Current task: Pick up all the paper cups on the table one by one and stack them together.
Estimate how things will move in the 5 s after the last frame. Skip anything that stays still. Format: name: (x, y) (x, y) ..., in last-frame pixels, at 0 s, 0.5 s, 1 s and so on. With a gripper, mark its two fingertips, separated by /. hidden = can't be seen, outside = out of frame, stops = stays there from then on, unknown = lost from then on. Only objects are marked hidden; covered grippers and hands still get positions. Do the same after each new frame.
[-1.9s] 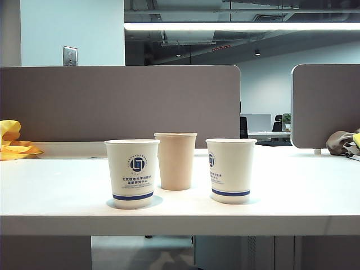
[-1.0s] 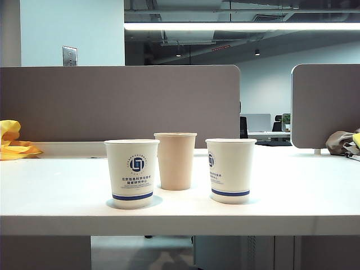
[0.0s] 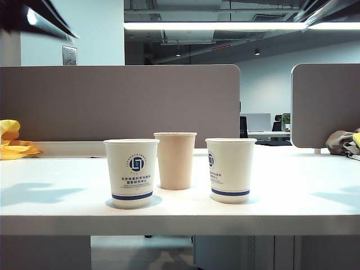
white paper cup with blue logo: (231, 170) (231, 170) (231, 170) (231, 170) (231, 170) (232, 170) (233, 169) (232, 166) (224, 140) (206, 100) (184, 103)
robot's left gripper: (70, 32)/(72, 30) (92, 87)/(103, 77) (85, 118)/(97, 108) (92, 117)/(104, 105) (101, 140)/(115, 128) (106, 149)/(119, 138) (111, 154)/(124, 143) (113, 158)/(125, 148) (113, 157)/(125, 148) (114, 157)/(126, 147) (116, 155)/(128, 145)
robot's right gripper: (305, 15)/(311, 23) (258, 87)/(274, 99) (252, 107)/(269, 118) (247, 132)/(265, 142) (246, 132)/(265, 143) (243, 144)/(261, 153) (244, 145)/(255, 151) (244, 150)/(253, 156) (242, 142)/(243, 143) (220, 89)/(221, 90) (200, 96)/(201, 97)

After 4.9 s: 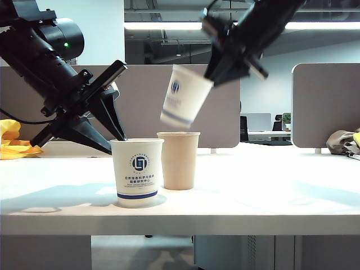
white paper cup with blue logo: (137, 172) (137, 172) (144, 144) (146, 82) (163, 71) (170, 91) (168, 102) (169, 115) (178, 140) (180, 146) (180, 146)
white paper cup with blue logo: (185, 96) (180, 146) (179, 153) stops
robot's left gripper: (116, 155)/(128, 145) (115, 158)/(127, 148) (127, 171)/(128, 170) (128, 89)/(130, 87) (146, 97)/(148, 95) (158, 95)/(160, 94) (153, 114)/(155, 113) (148, 121)/(158, 114) (154, 102)/(164, 94) (158, 88)/(159, 86) (144, 32)/(146, 31)
robot's right gripper: (200, 86)/(201, 87) (186, 101)/(205, 113) (184, 62)/(202, 75) (200, 68)/(219, 79) (206, 60)/(223, 70) (211, 39)/(228, 50) (216, 28)/(233, 39) (216, 28)/(233, 39) (216, 28)/(233, 39) (228, 40)/(230, 42) (231, 31)/(231, 31)

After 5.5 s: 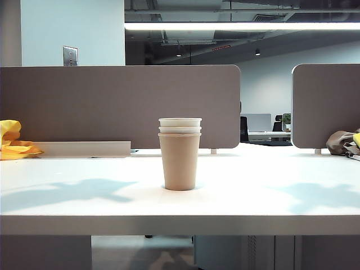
robot's right gripper: outside outside outside outside (351, 19)/(352, 19) (357, 2)/(358, 2) outside outside outside outside outside

